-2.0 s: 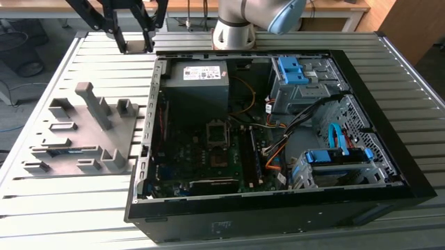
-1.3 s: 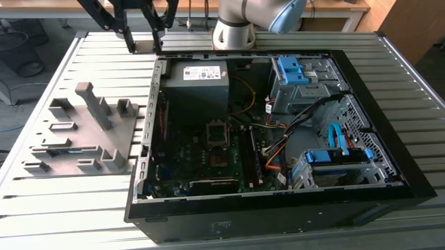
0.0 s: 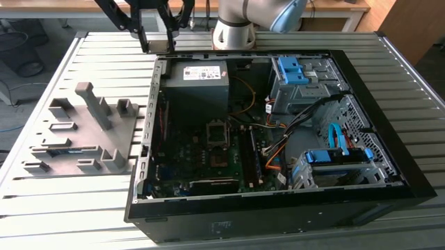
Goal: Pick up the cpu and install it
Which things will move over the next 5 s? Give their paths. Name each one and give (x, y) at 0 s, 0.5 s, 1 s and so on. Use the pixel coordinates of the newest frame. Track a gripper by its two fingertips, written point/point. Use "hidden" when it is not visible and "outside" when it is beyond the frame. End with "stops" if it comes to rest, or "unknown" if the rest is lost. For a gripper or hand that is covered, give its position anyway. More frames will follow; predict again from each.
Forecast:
square silver CPU chip: (158, 47) (163, 47) (168, 46) (173, 46) (177, 46) (182, 46) (187, 46) (193, 46) (199, 46) (206, 46) (213, 46)
gripper: (171, 51)/(148, 52) (175, 51)/(153, 52) (180, 51)/(158, 52) (185, 51)/(163, 52) (189, 50)/(167, 52) (194, 50)/(172, 52) (199, 50)/(177, 51) (205, 50)/(183, 51) (210, 50)/(189, 51) (217, 50)/(195, 51) (224, 49)/(202, 51)

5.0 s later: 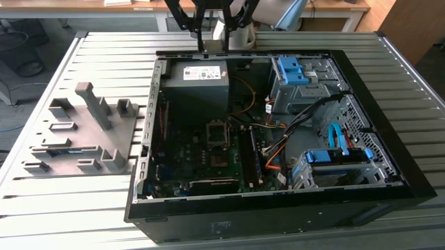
square silver CPU chip: (213, 46) (219, 46) (224, 46) (229, 46) (229, 47) (229, 49) (229, 50) (229, 53) (229, 55) (229, 57) (229, 59)
gripper: (224, 49)/(202, 51) (229, 49)/(208, 51) (235, 49)/(213, 51) (239, 49)/(218, 50) (240, 49)/(218, 50) (240, 50)/(218, 51) (240, 53)/(219, 55) (240, 56)/(219, 58) (240, 59)/(219, 60) (240, 61)/(219, 63) (240, 63)/(219, 65)

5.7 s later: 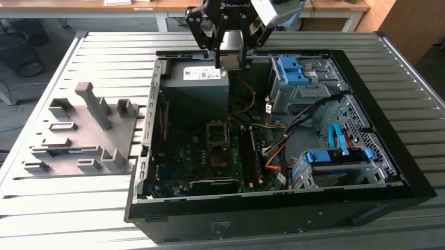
square silver CPU chip: (229, 63) (229, 64) (229, 65) (229, 67) (229, 68) (229, 69) (229, 71) (229, 72) (229, 73) stops
gripper: (240, 66)/(219, 67) (240, 67)/(219, 69) (240, 69)/(219, 70) (240, 70)/(219, 71) (240, 71)/(219, 73) (240, 72)/(219, 74) (240, 74)/(220, 75) (240, 75)/(220, 76) (240, 76)/(220, 77) stops

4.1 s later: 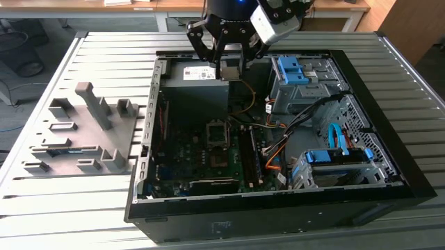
square silver CPU chip: (229, 74) (229, 75) (229, 76) (229, 78) (229, 79) (229, 80) (229, 81) (229, 82) (229, 84) (229, 86) (229, 87)
gripper: (240, 76)/(220, 78) (240, 77)/(220, 79) (240, 79)/(220, 80) (240, 80)/(220, 81) (240, 81)/(220, 83) (240, 82)/(220, 84) (240, 83)/(220, 85) (240, 85)/(220, 86) (240, 86)/(220, 87) (240, 88)/(220, 89) (239, 90)/(220, 91)

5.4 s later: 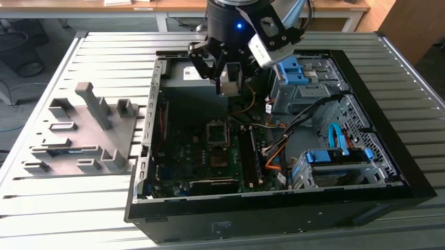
square silver CPU chip: (229, 89) (229, 90) (229, 91) (229, 93) (229, 94) (229, 96) (229, 97) (229, 99) stops
gripper: (239, 91)/(220, 92) (239, 92)/(220, 94) (239, 94)/(220, 95) (239, 95)/(220, 97) (239, 96)/(220, 98) (239, 98)/(220, 99) (239, 99)/(220, 101) (239, 100)/(220, 102) (239, 102)/(220, 103) stops

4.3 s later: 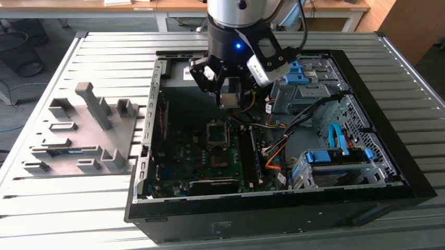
square silver CPU chip: (229, 101) (229, 102) (229, 103) (229, 104) (229, 105) (229, 106) (229, 107) (229, 108) (229, 109) (229, 110) (229, 112)
gripper: (239, 102)/(220, 104) (239, 103)/(220, 105) (239, 105)/(220, 106) (239, 106)/(220, 107) (239, 107)/(220, 108) (239, 108)/(220, 109) (239, 108)/(220, 110) (239, 109)/(220, 111) (239, 110)/(220, 112) stops

